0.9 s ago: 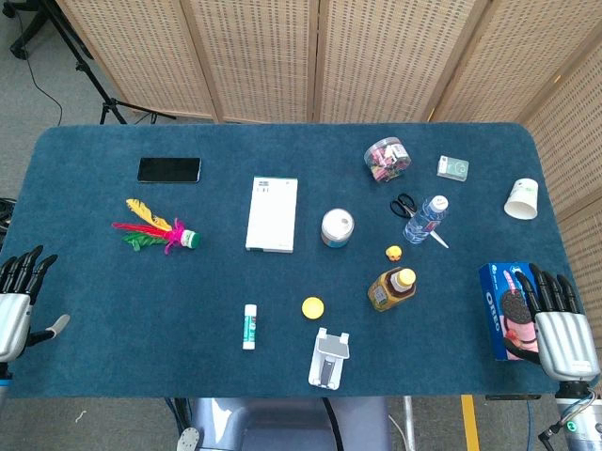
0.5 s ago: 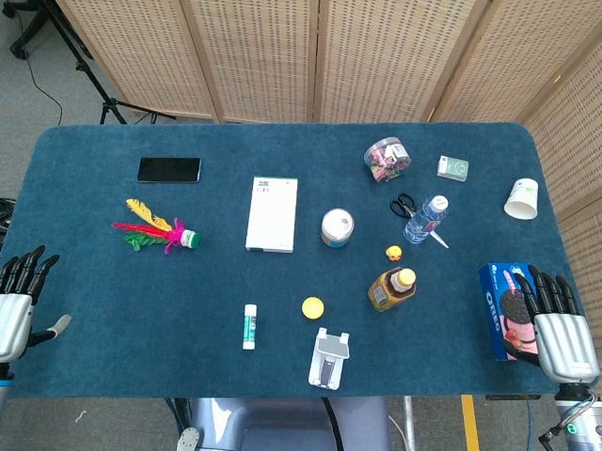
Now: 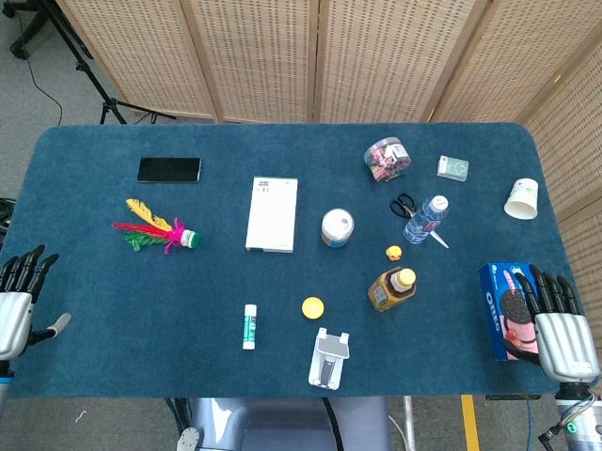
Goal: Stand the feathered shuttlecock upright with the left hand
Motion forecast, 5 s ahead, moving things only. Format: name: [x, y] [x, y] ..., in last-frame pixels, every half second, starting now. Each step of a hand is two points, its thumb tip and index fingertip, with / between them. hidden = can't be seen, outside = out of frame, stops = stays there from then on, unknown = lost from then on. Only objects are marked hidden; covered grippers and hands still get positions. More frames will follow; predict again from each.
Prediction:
colorful feathered shuttlecock: [159, 230] [159, 230] [159, 230] [159, 230] [159, 230] [159, 230] [158, 230] [155, 225] [156, 215] [164, 208] [168, 210]
left robot hand: [69, 316]/[57, 255] [71, 288]/[67, 241] [89, 253]/[87, 220] [104, 233]/[105, 210] [112, 232]/[113, 213] [118, 231]/[120, 215] [120, 231]/[121, 221] [117, 222]/[117, 217] [122, 204]/[123, 198] [132, 199]/[133, 193] [140, 205]/[140, 191]
right robot hand: [505, 341]/[517, 274] [504, 341]/[516, 274] [505, 340]/[518, 273] [505, 338]/[519, 272] [506, 338]/[521, 271] [506, 337]/[523, 270] [507, 336]/[526, 270] [508, 335]/[527, 269] [509, 335]/[529, 269] stops

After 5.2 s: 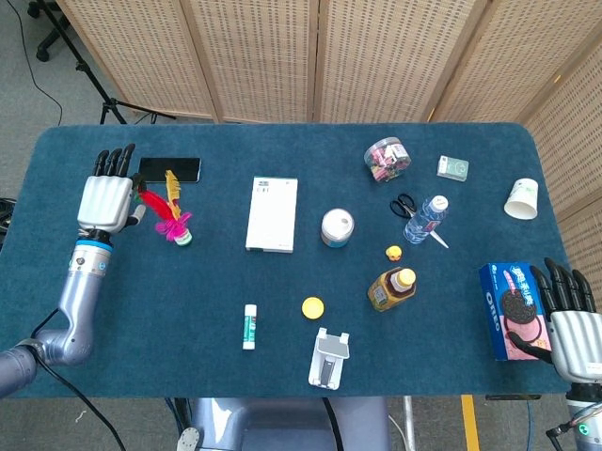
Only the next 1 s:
colorful feathered shuttlecock: [168, 211] [174, 225] [175, 230]
left robot hand: [143, 208]/[143, 190] [145, 209]/[140, 166] [120, 230]/[111, 172]

